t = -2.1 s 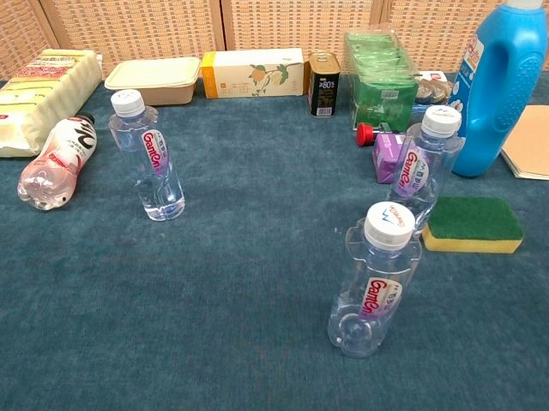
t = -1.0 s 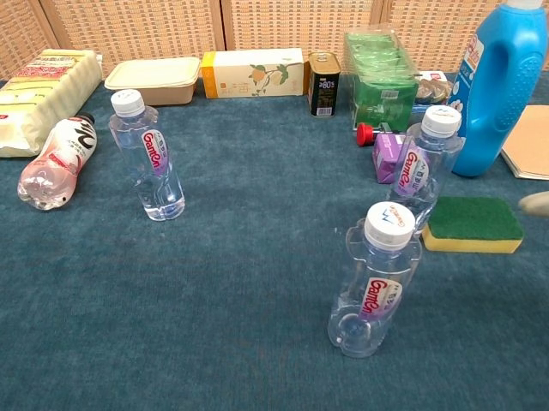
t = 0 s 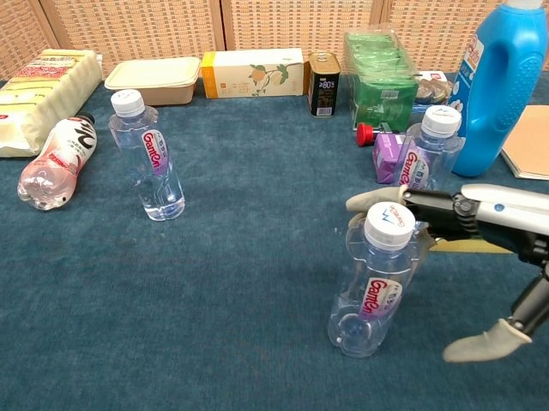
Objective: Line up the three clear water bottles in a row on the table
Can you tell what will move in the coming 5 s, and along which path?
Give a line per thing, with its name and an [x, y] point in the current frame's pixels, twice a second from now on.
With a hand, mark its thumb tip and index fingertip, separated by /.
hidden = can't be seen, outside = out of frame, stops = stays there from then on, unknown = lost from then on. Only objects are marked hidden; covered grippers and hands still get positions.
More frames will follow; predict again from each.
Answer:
clear water bottle: [372, 283] [386, 289] [347, 260] [298, 221] [287, 199] [291, 184] [299, 177] [303, 173] stops
right robot hand: [445, 354]/[347, 205] [383, 319]/[340, 253] [336, 283]/[305, 229] [279, 241]/[260, 192] [265, 213]/[257, 168] [269, 194]/[268, 149] [278, 186]/[278, 140] [287, 178]/[274, 132] [288, 146]/[274, 94] [354, 48]/[359, 1] [471, 52]/[472, 3]

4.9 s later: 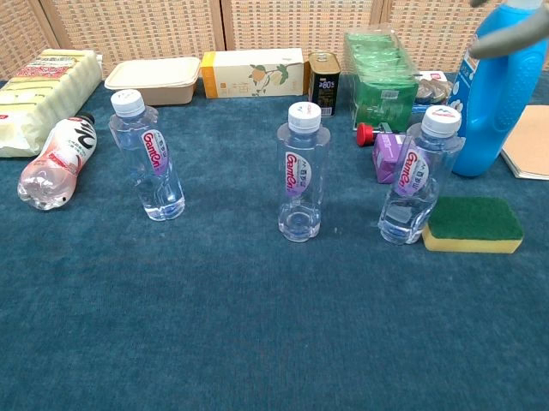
clear water bottle: [148, 158] [148, 158] [148, 158] [148, 158] [148, 158] [150, 163] [180, 160] [210, 162] [212, 164] [214, 167] [213, 163]
left robot hand: outside outside outside [88, 170]/[95, 75] [148, 180]/[153, 98] [173, 180]/[175, 149] [208, 177]/[208, 156] [236, 181]/[236, 158] [238, 182]/[238, 158] [240, 186]/[240, 161] [234, 183]/[244, 116]

